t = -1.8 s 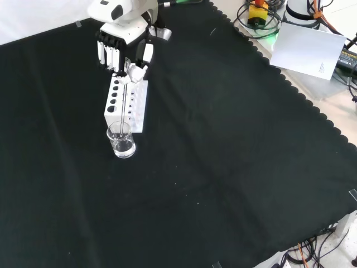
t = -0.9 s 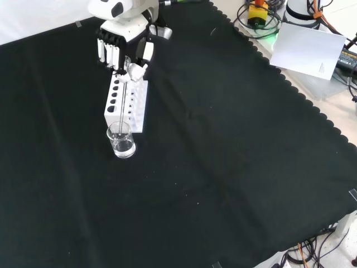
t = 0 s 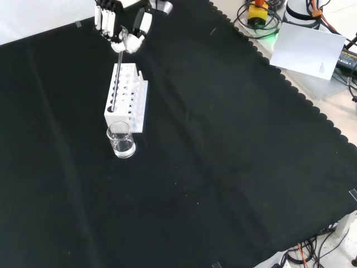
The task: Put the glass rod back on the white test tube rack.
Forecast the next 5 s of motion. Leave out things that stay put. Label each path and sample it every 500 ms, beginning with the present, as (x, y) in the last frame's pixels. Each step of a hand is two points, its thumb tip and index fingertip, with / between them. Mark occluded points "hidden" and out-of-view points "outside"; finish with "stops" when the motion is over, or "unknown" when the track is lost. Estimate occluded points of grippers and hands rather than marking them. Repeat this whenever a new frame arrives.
glass rod: (118, 69) (114, 59) (109, 49) (108, 44) (105, 40) (103, 33) (103, 25) (107, 16) (114, 13) (120, 11) (126, 15)
white five-fingered robot hand: (128, 49)/(117, 49) (124, 39)/(112, 38) (119, 30)/(108, 28) (117, 26)/(105, 23) (114, 22)/(103, 19) (112, 15)/(100, 12) (112, 7)/(100, 3) (115, 0)/(104, 0) (122, 0)/(111, 0) (129, 0)/(118, 0) (134, 0)/(123, 0)

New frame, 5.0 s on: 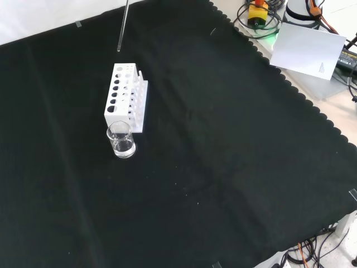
glass rod: (126, 15) (126, 20) (126, 24) (125, 27) (125, 27) (127, 28) (126, 30) (126, 34) (126, 38) (125, 41) (123, 44)
white five-fingered robot hand: (134, 0)/(123, 0) (136, 2)/(125, 0) (135, 6)/(124, 3) (133, 9)/(122, 6) (133, 10)/(123, 7) (135, 11)/(124, 7) (134, 11)/(123, 8) (135, 16)/(124, 13) (135, 20)/(123, 17) (132, 24)/(121, 21) (129, 28)/(118, 26)

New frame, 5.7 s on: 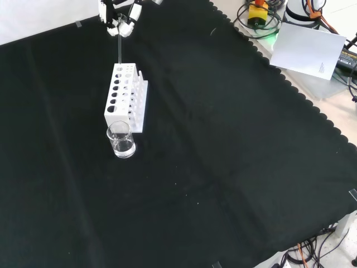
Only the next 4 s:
glass rod: (120, 49) (117, 51) (115, 53) (114, 54) (114, 55) (115, 56) (117, 56) stops
white five-fingered robot hand: (124, 33)/(113, 32) (120, 36)/(109, 35) (117, 38)/(105, 37) (114, 39)/(103, 38) (111, 41)/(101, 40) (111, 41)/(99, 40) (112, 37)/(97, 35) (113, 33)/(93, 32) (114, 26)/(91, 25)

